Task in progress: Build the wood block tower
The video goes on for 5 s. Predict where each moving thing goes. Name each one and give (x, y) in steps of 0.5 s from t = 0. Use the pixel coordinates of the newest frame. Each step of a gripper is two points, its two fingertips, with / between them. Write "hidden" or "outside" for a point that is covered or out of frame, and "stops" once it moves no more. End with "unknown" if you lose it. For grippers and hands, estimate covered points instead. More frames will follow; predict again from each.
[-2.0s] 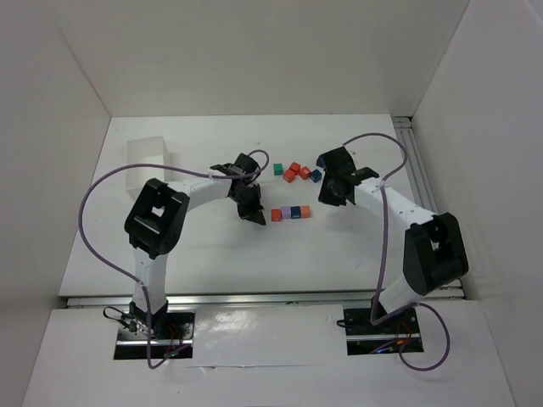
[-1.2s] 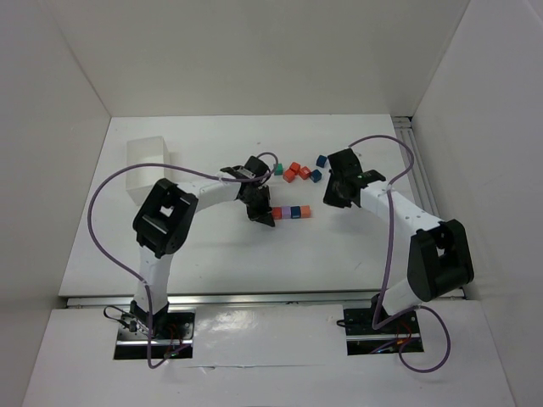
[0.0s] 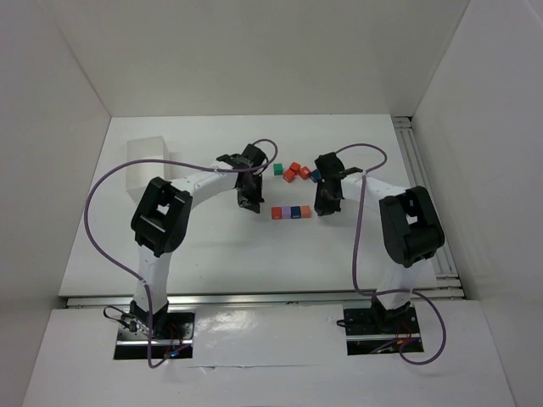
robot's left gripper: (258, 211)/(258, 211) (258, 212)/(258, 212) (258, 212)/(258, 212) (253, 210)/(253, 210) (222, 192)/(222, 192) (222, 197)/(222, 197) (220, 205)/(220, 205) stops
robot's right gripper: (320, 213)/(320, 213) (316, 210)/(316, 210) (310, 209)/(310, 209) (318, 208)/(318, 208) (316, 158)/(328, 160) (294, 153)/(310, 155) (281, 161)/(296, 162) (285, 164)/(299, 166) (286, 166)/(300, 168) (288, 168)/(296, 169) (296, 154)/(305, 155)

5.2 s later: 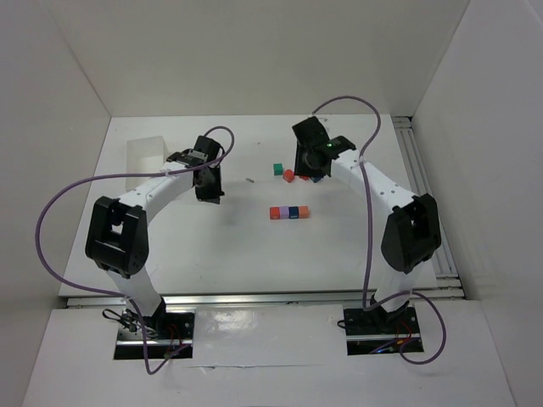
red cube: (289, 176) hidden hidden hidden hidden (289, 176) (288, 176) (286, 176) (285, 175) (289, 177) (287, 194)
robot's right gripper: (300, 173)/(309, 174) (292, 202)/(301, 202) (292, 205)/(301, 205) (292, 207)/(301, 207) (291, 205)/(306, 205) (287, 174)/(301, 175) (284, 176)/(298, 178) (280, 175)/(294, 177) (281, 172)/(289, 173) (287, 170)/(296, 171) (283, 191)/(292, 191)

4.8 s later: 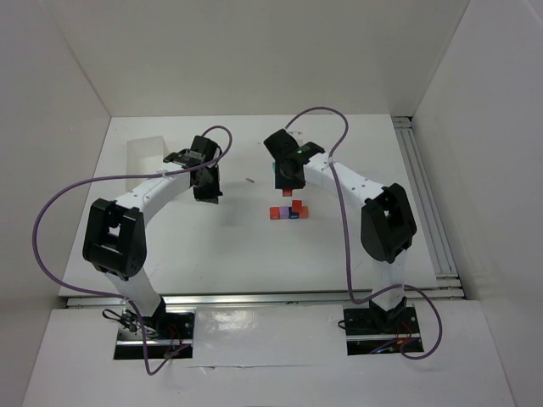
red cube: (287, 192) (287, 197) (284, 202) (282, 205) stops
robot's right gripper: (284, 186)/(293, 186) (283, 193)/(292, 193) (280, 198)/(289, 197) (278, 203)/(287, 202) (278, 205)/(286, 204) (277, 206)/(286, 205) (270, 188)/(282, 188) (300, 170)/(316, 173) (293, 176)/(310, 180) (292, 170)/(308, 174) (297, 164)/(310, 168)

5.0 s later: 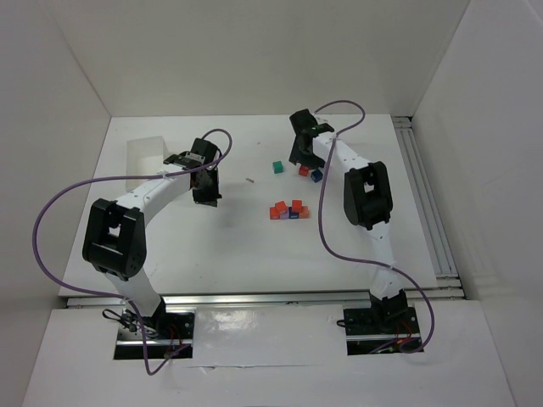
red cube: (304, 170) (303, 167) (308, 166) (316, 195) (310, 205) (305, 207) stops
robot's left gripper: (215, 204)/(215, 204) (215, 204)/(215, 204) (218, 205)/(218, 205) (242, 203)/(242, 203) (243, 204)/(243, 204) (243, 204)/(243, 204) (243, 204)/(243, 204) (243, 204)/(243, 204) (243, 204)/(243, 204) (256, 204)/(256, 204) (265, 207)/(265, 207)
robot's right gripper: (297, 164)/(310, 168) (300, 167)/(308, 168) (308, 156)/(316, 158) (313, 196)/(322, 197) (305, 201)/(314, 202) (301, 203)/(310, 203) (300, 202)/(308, 202) (299, 202)/(309, 203) (298, 198)/(309, 198) (316, 197)/(317, 197) (313, 204)/(314, 205)

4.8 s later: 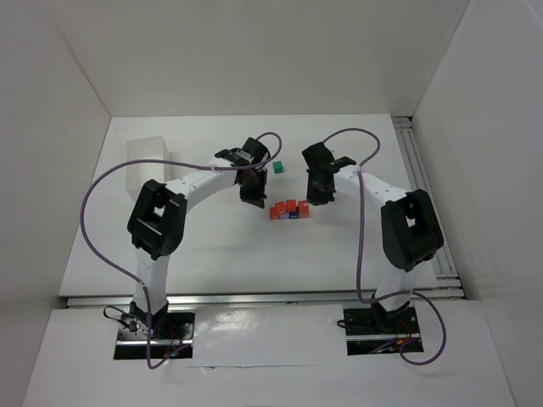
robot's left gripper: (263, 206)/(263, 206) (267, 208)/(267, 208) (267, 208)/(267, 208) (267, 209)/(267, 209) (267, 209)/(267, 209) (270, 208)/(270, 208) (272, 208)/(272, 208) stops

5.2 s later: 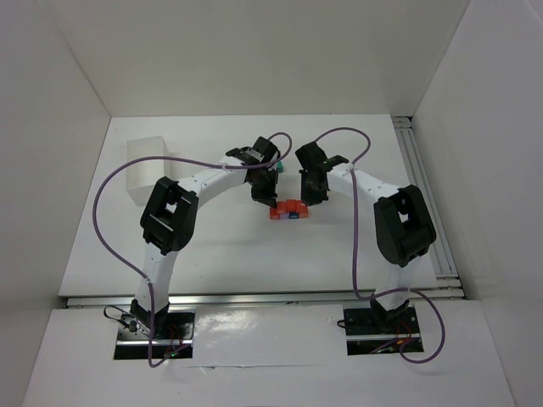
robot's left gripper: (275, 206)/(275, 206) (274, 206)/(274, 206) (263, 204)/(263, 204) (243, 194)/(243, 194) (240, 194)/(240, 194) stops
robot's right gripper: (308, 203)/(308, 203) (309, 197)/(310, 197) (295, 186)/(295, 186) (292, 194)/(293, 194) stops

